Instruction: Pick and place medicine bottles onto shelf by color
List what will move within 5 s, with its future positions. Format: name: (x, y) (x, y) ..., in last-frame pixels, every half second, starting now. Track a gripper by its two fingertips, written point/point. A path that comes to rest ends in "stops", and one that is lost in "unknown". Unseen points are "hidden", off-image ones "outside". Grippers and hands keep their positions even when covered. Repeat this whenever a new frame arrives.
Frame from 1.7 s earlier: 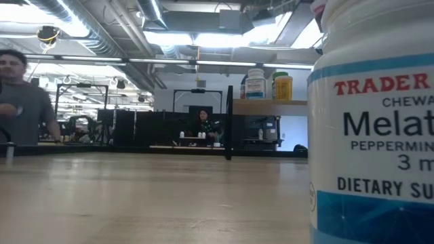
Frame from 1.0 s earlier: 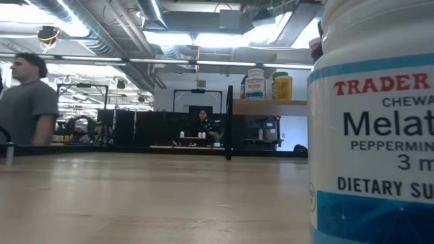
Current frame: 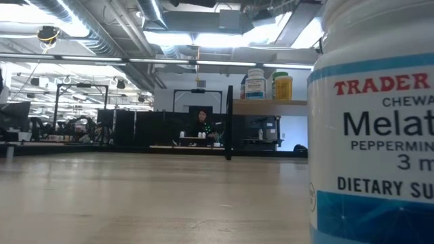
robot's left gripper: (213, 5)/outside (213, 7)/outside (213, 8)/outside (213, 10)/(212, 2) (213, 17)/(214, 10) (213, 17)/(214, 9) (212, 20)/(212, 12) stops
robot's right gripper: (320, 66)/(329, 69) (331, 44)/(338, 48) (346, 45)/(348, 50) (347, 46)/(350, 51) (336, 57)/(345, 59) (328, 64)/(339, 67) (328, 69)/(339, 73) (329, 71)/(341, 73) (329, 74)/(342, 77) (330, 79)/(343, 82) (328, 85)/(341, 87)

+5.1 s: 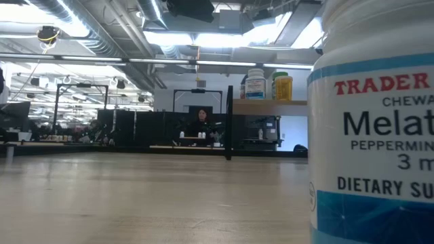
robot's right gripper: (329, 87)/(342, 89) (329, 89)/(343, 91) (329, 91)/(343, 92) (328, 92)/(343, 92) (327, 92)/(345, 92) (327, 91)/(345, 92) (327, 87)/(345, 87) (327, 78)/(345, 78) (327, 72)/(346, 71) (328, 64)/(346, 62) (320, 47)/(335, 44)

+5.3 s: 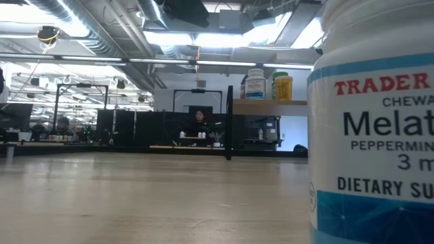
robot's right gripper: (329, 37)/(338, 35) (338, 26)/(338, 26) (345, 57)/(345, 57) (349, 66)/(349, 66) (342, 79)/(342, 79) (335, 85)/(335, 85) (327, 81)/(327, 81) (333, 62)/(333, 62) (338, 78)/(338, 78) stops

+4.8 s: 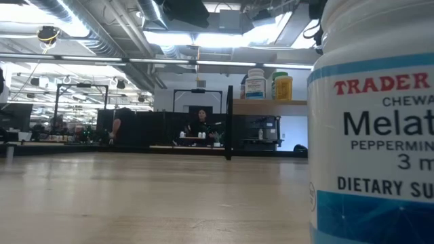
robot's left gripper: (207, 26)/(207, 19) (207, 26)/(207, 19) (207, 26)/(207, 19) (207, 26)/(207, 19) (206, 27)/(207, 21) (202, 32)/(202, 25) (199, 23)/(197, 14) stops
robot's right gripper: (339, 81)/(340, 81) (335, 83)/(336, 83) (337, 92)/(337, 92) (339, 94)/(339, 94) (339, 91)/(339, 91) (313, 60)/(313, 60) (324, 52)/(324, 52) (315, 78)/(315, 78) (315, 97)/(315, 97) (312, 95)/(312, 95) (310, 93)/(310, 93)

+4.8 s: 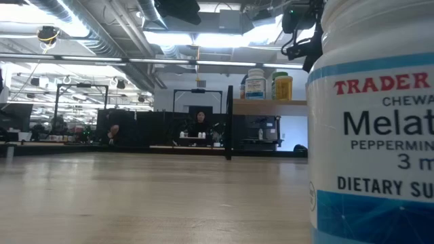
robot's left gripper: (199, 23)/(196, 14) (199, 24)/(197, 14) (198, 13)/outside (187, 2)/outside outside (155, 8)/outside (142, 9)/outside (146, 9)/outside stops
robot's right gripper: (310, 94)/(310, 94) (307, 90)/(307, 90) (308, 49)/(308, 49) outside outside/(312, 15) outside/(276, 30) (389, 14)/(294, 60) (399, 62)/(293, 86) (424, 28)/(289, 71) outside/(295, 92) outside/(288, 127)

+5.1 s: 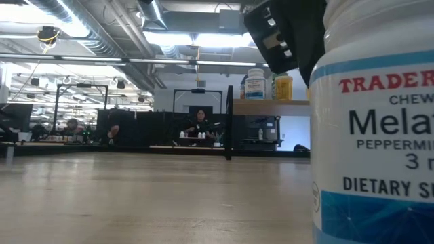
white melatonin bottle with blue label: (380, 124) (380, 124) (379, 119) (375, 114) (330, 22) (328, 28) (327, 35) (321, 52) (314, 70) (308, 85) (308, 85)
robot's left gripper: (148, 9)/outside (148, 9)/outside (148, 9)/outside (148, 9)/outside (148, 9)/outside (163, 14)/(148, 0) (188, 36)/(186, 32) (196, 49)/(200, 47) stops
robot's right gripper: outside/(285, 123) outside/(282, 118) (408, 80)/(299, 104) (390, 79)/(297, 100) outside/(302, 13) outside/(317, 0) (325, 19)/(319, 25) (317, 41)/(314, 44) (309, 59)/(308, 62) (301, 75)/(301, 78) (302, 76)/(301, 78)

